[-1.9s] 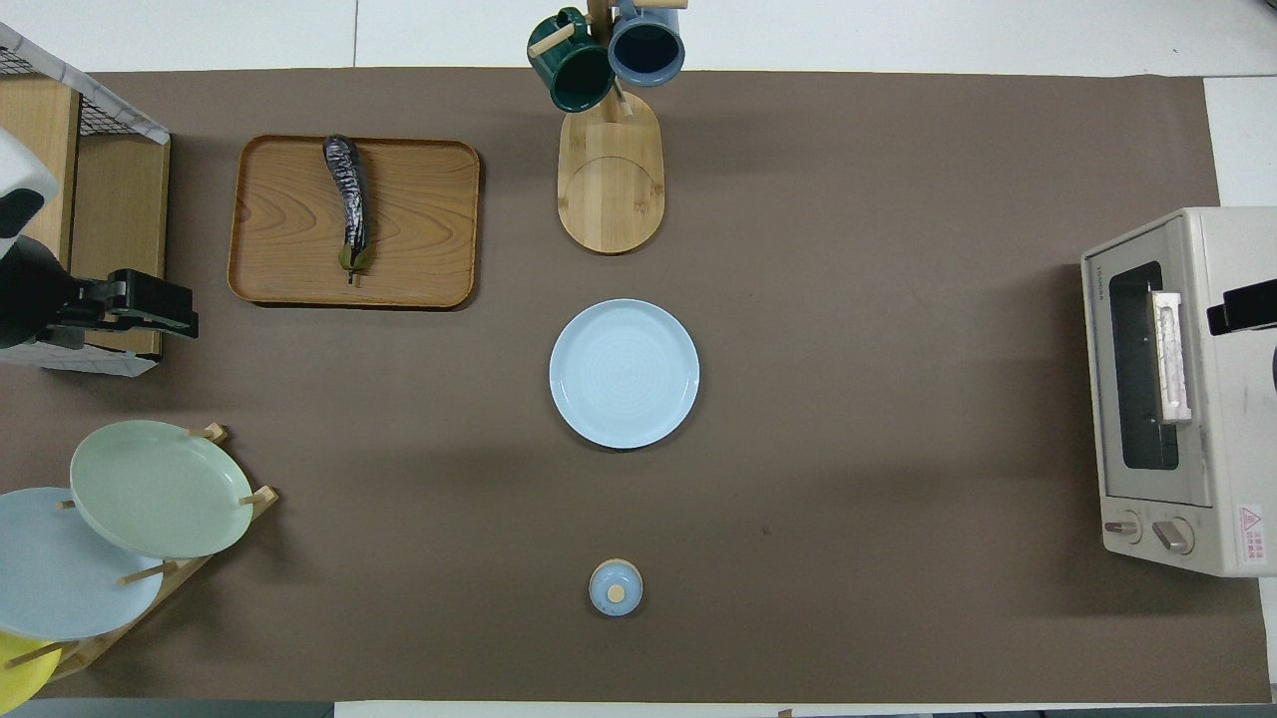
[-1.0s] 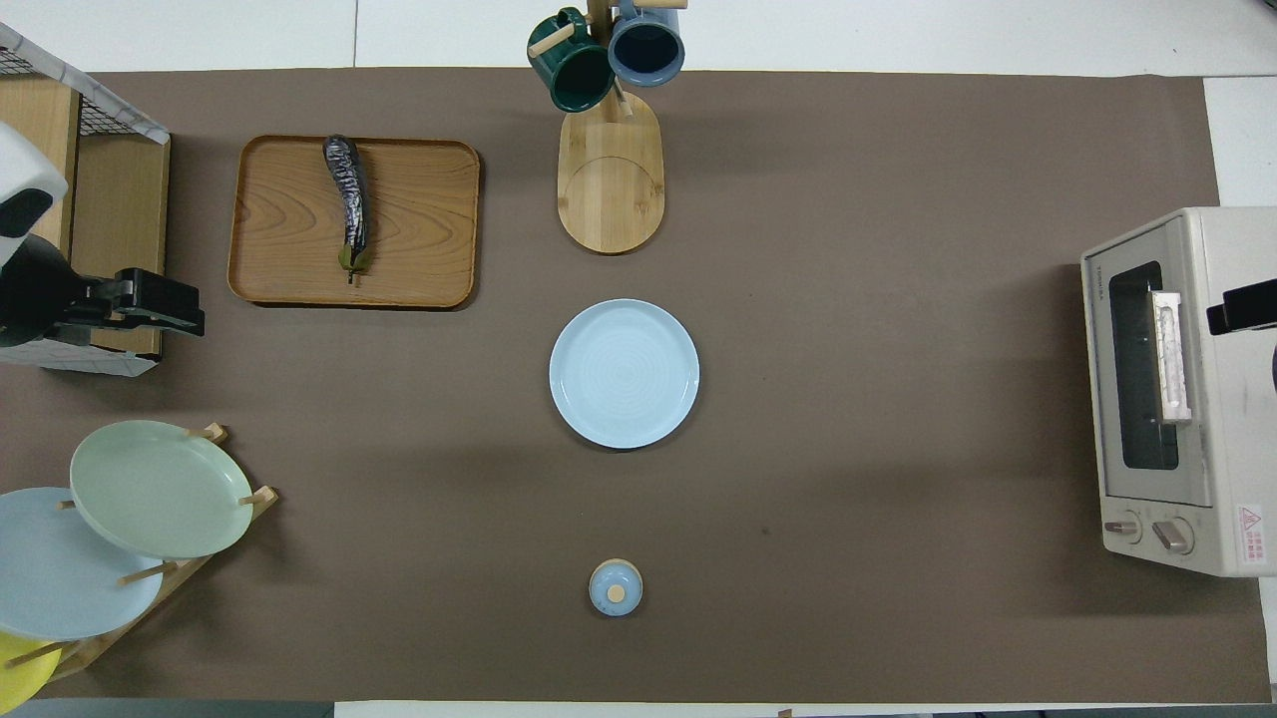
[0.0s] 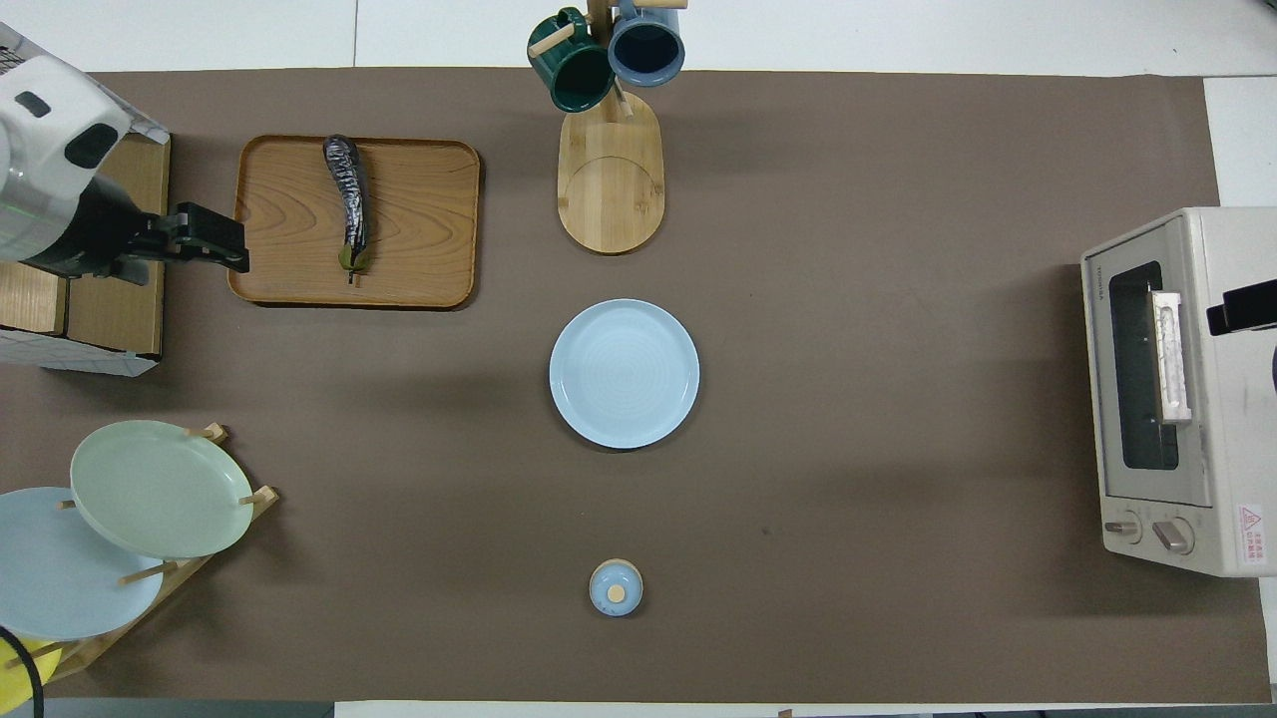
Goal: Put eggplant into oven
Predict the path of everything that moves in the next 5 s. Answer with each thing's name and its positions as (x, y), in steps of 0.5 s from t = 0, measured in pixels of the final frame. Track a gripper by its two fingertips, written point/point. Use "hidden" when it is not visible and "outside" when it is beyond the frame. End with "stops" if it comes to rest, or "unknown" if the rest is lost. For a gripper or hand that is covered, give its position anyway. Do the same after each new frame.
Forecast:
purple eggplant: (351, 203) (351, 203) (351, 203) (351, 203) (351, 203) (348, 203) (332, 196) (435, 269) (580, 352) (637, 378) (641, 378)
robot's left gripper: (236, 256)/(141, 269) (349, 223)/(271, 228) (370, 199)/(301, 200) (375, 201)/(308, 202) (379, 209)/(317, 210) (360, 206)/(335, 206) (336, 192)/(316, 194) (459, 277)/(435, 280) (607, 356)/(585, 358) (642, 372)/(622, 375) (639, 372)/(619, 375)
robot's right gripper: outside/(1223, 319) outside/(1223, 319) outside/(1223, 319) outside/(1223, 319) outside/(1223, 320) outside/(1216, 339) (1211, 343)/(1203, 344) (1179, 350)/(1177, 350) (1161, 360)/(1160, 360) (1153, 367)/(1152, 367) (1119, 379)/(1119, 379)

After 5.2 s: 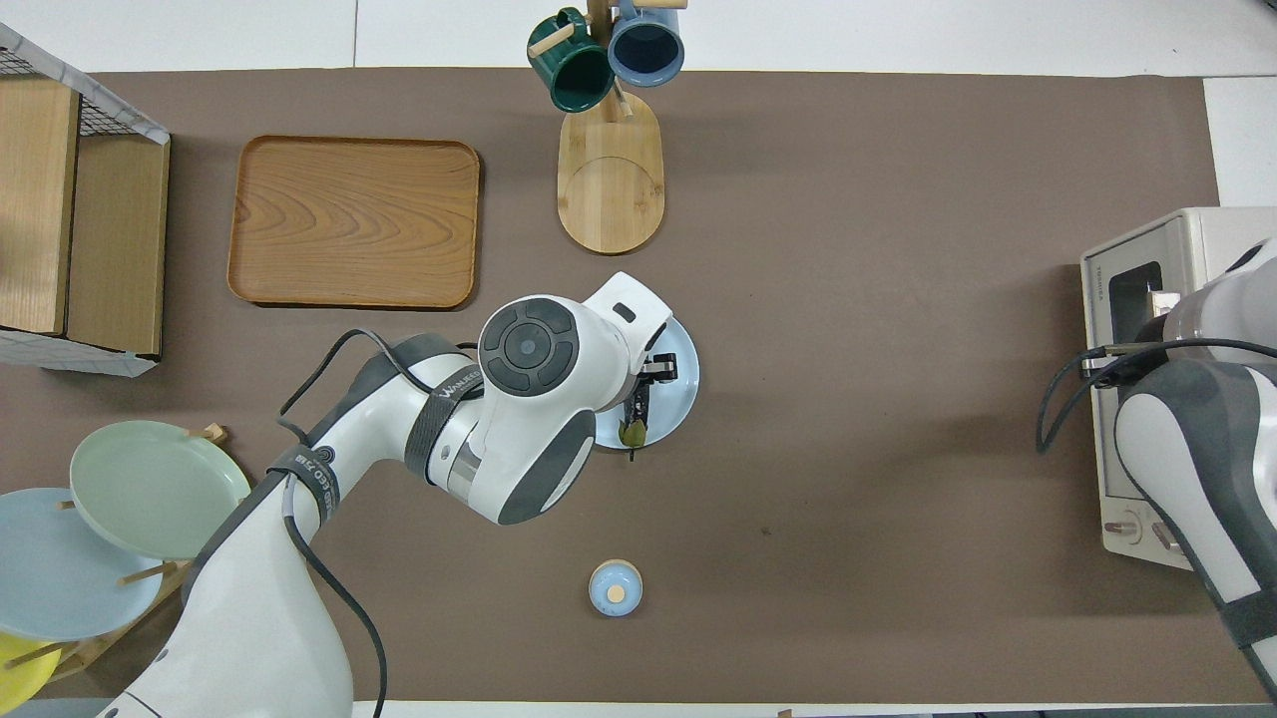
oven door with glass window: (1147, 363) (1147, 363) (1147, 363) (1114, 365) (1057, 369) (1045, 371) stops
robot's left gripper: (643, 369)/(608, 373) (586, 335)/(512, 339) (411, 247)/(328, 252) (287, 243)/(194, 249) (264, 304)/(164, 309) (221, 293)/(115, 298) (189, 319)/(75, 323) (193, 313)/(81, 317) stops
robot's right gripper: (1102, 379)/(1101, 379) (1150, 360)/(1149, 360) (1166, 374)/(1165, 374) (1121, 375)/(1120, 375) (996, 373)/(995, 373) (973, 374)/(973, 374) (949, 377)/(948, 377) (799, 343)/(797, 343) (553, 388)/(539, 386) (552, 404)/(521, 404) (560, 399)/(533, 402)

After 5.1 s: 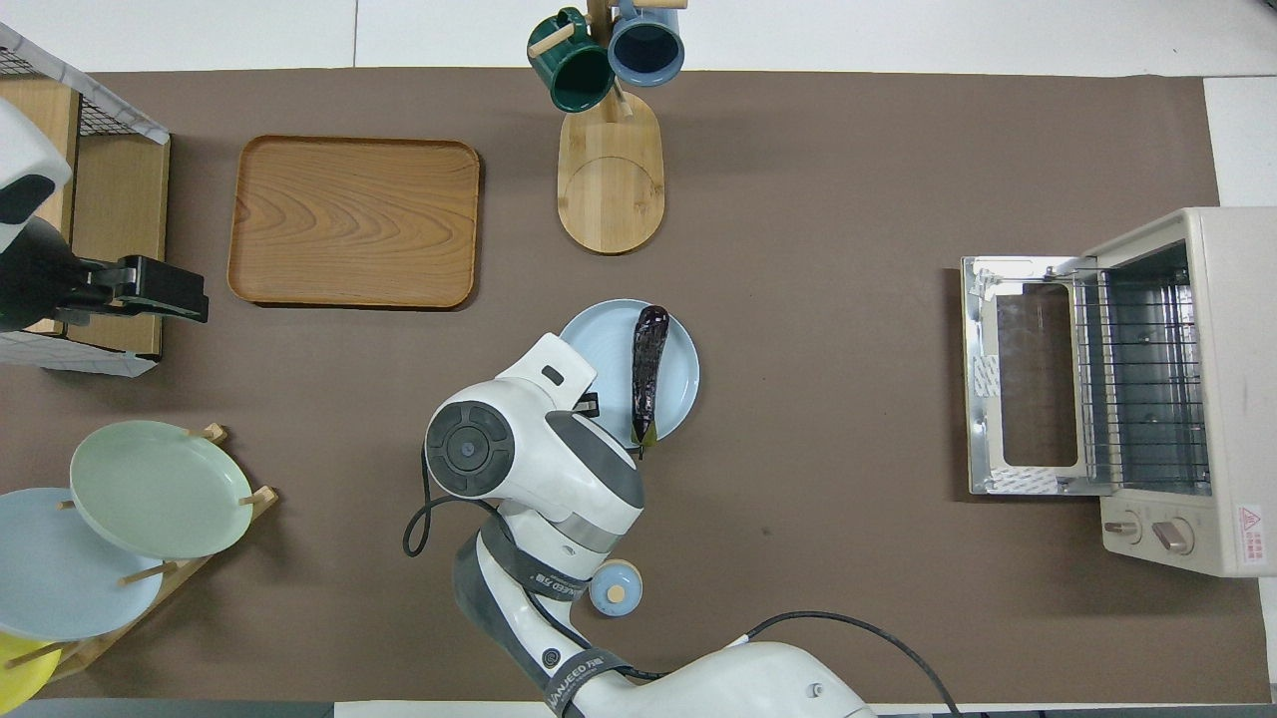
purple eggplant: (648, 377) (662, 399) (778, 366) hidden hidden hidden hidden hidden (1145, 361) stops
light blue plate: (625, 373) (649, 394) (770, 366) hidden (1163, 363) (1158, 364) hidden hidden (1135, 369) stops
robot's right gripper: (564, 401)/(537, 404) (577, 404)/(574, 405) (696, 364)/(694, 364) (932, 354)/(930, 354) (1065, 372)/(1062, 372) (1083, 381)/(1080, 381) (1074, 375)/(1054, 381) (959, 364)/(959, 364) (932, 375)/(931, 376) (947, 374)/(946, 374) (955, 373)/(954, 373)

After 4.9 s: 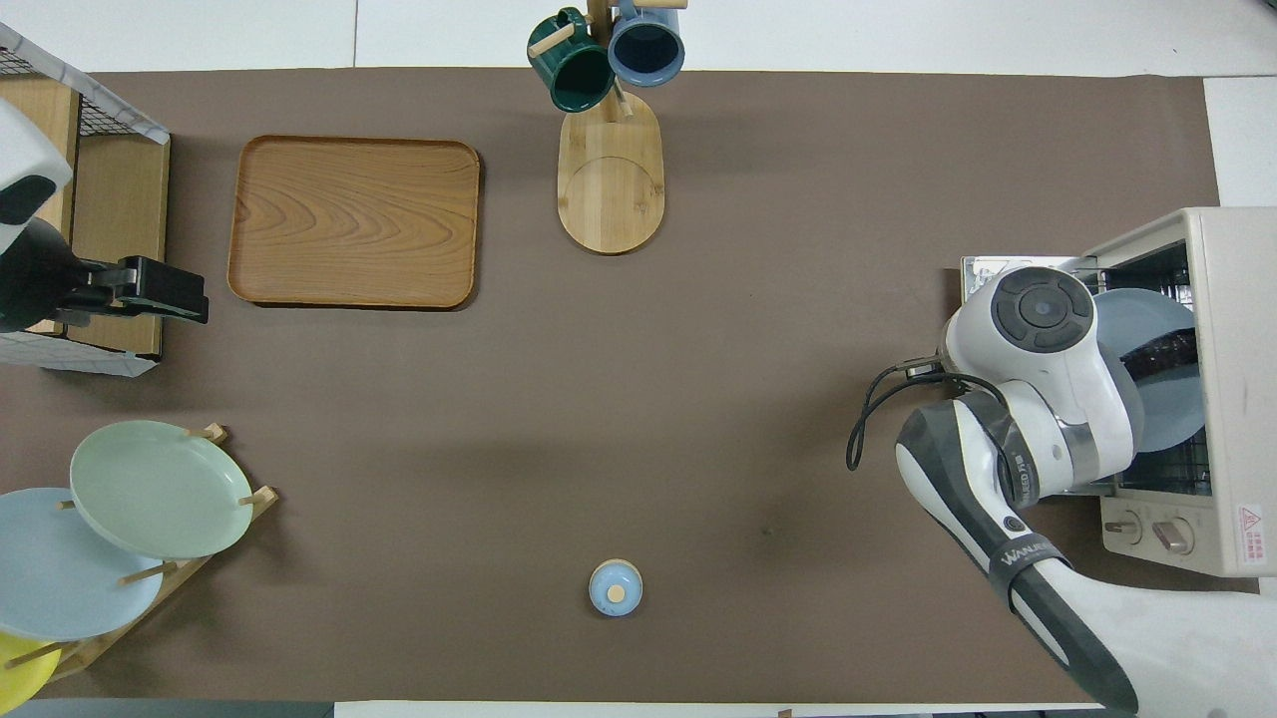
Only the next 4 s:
light blue plate: (1135, 369) (1143, 368) (1149, 367) hidden (1209, 369) stops
oven door with glass window: (1036, 375) (1045, 372) (1068, 367) (1122, 363) (1141, 363) stops
robot's right gripper: (952, 373)/(952, 374) (957, 373)/(957, 374) (1017, 360)/(1017, 361) (1130, 355)/(1129, 355) (1207, 330)/(1192, 335) (1225, 338)/(1168, 353) (1255, 319)/(1144, 335) (1275, 312)/(1164, 325) outside/(1169, 320)

